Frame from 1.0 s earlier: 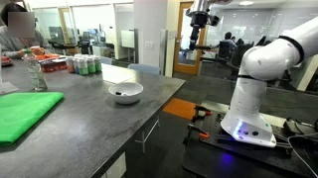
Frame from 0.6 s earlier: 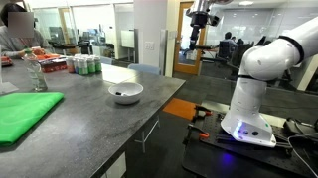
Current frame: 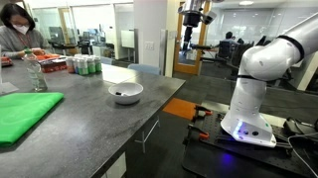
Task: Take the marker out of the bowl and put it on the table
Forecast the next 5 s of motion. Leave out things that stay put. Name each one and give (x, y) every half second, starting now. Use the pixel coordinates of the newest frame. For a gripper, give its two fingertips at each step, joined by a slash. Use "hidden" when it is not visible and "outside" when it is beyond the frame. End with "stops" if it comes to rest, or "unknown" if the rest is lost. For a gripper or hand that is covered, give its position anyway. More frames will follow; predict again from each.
white marker with black cap: (123, 94) (123, 94) (123, 94) (123, 94) (123, 94) (123, 94) (123, 94) (123, 94) (122, 92) (121, 78) (136, 67)
gripper: (184, 50)/(184, 50) (160, 58)/(156, 61) (140, 70)/(132, 75) (133, 81)/(126, 87) (131, 84)/(124, 90) (131, 89)/(124, 95) (129, 91)/(122, 97) (126, 94)/(121, 98) (125, 95)/(123, 97) (121, 78)/(120, 79) (137, 67)/(136, 67)

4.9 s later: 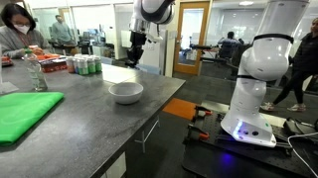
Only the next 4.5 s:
white marker with black cap: (133, 66) (145, 71) (148, 78) (151, 79) (155, 81) (160, 79) (165, 78) (167, 102) (169, 127) (170, 143)
gripper: (133, 67)/(132, 68) (145, 71)/(143, 71) (146, 78)/(144, 79) (146, 78)/(143, 80) (145, 73)/(137, 76) (146, 64)/(139, 68) (155, 67)/(148, 70) (162, 73)/(154, 76) (169, 73)/(161, 75) (156, 71)/(147, 73)

